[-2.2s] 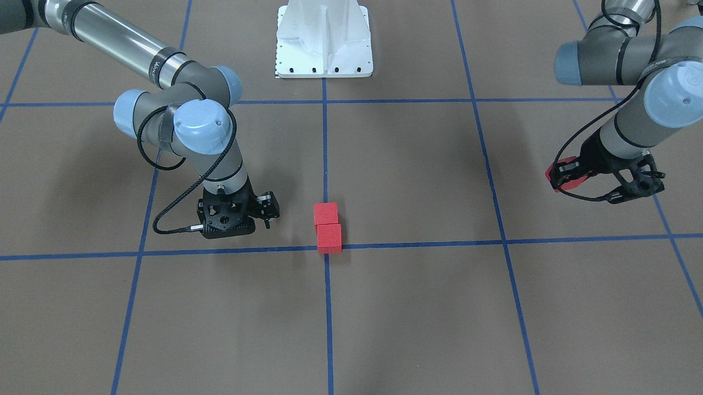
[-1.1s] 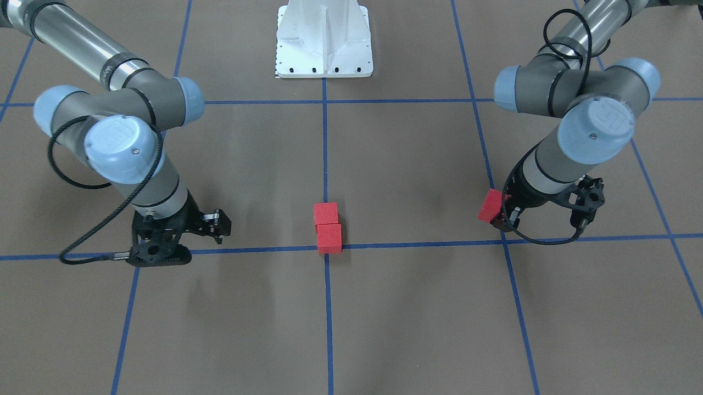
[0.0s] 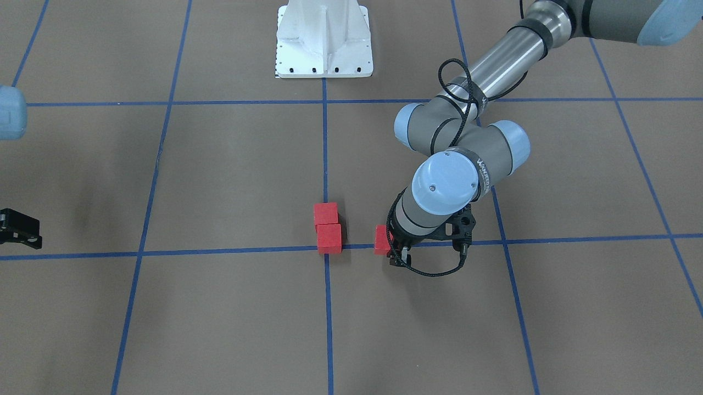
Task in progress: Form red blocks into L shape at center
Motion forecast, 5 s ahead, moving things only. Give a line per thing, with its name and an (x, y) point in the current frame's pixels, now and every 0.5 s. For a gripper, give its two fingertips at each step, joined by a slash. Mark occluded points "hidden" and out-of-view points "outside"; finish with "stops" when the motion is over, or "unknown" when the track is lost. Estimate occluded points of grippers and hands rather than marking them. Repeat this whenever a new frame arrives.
red block: (387, 240) (375, 249) (369, 248) (362, 247) (356, 245) (358, 242) (360, 240) (358, 241) stops
robot's left gripper: (394, 232)/(392, 254) (381, 241)/(382, 263) (370, 237)/(370, 259) (363, 235)/(363, 257) (362, 236)/(361, 258) (362, 232)/(362, 254) (365, 232)/(365, 254) (363, 233)/(364, 255) stops
robot's right gripper: (39, 244)/outside (25, 240)/outside (25, 240)/outside (25, 240)/outside (24, 240)/outside (23, 239)/outside (23, 235)/outside stops

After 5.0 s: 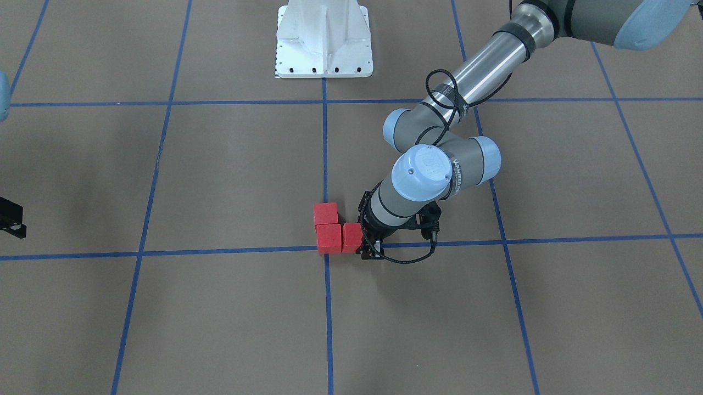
robot's left gripper: (359, 230)/(360, 251) (357, 228)/(358, 250) (356, 227)/(356, 249) (355, 227)/(356, 248) (356, 228)/(356, 249) (355, 228)/(356, 249) (355, 228)/(356, 249) (355, 230)/(356, 253) (355, 222)/(358, 259) (353, 219)/(357, 257) (374, 213)/(379, 253)

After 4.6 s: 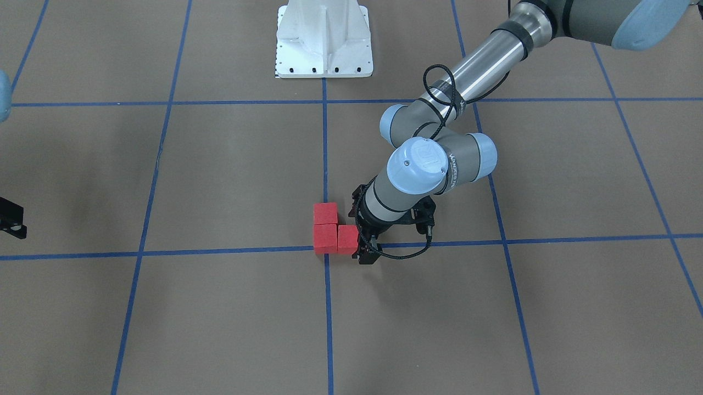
robot's left gripper: (353, 218)/(356, 256) (382, 212)/(387, 253) (471, 196)/(469, 232) (600, 188)/(580, 206) outside/(676, 174) outside outside outside outside outside outside
robot's right gripper: (22, 234)/outside (23, 234)/outside (11, 235)/outside outside outside outside outside outside outside outside outside

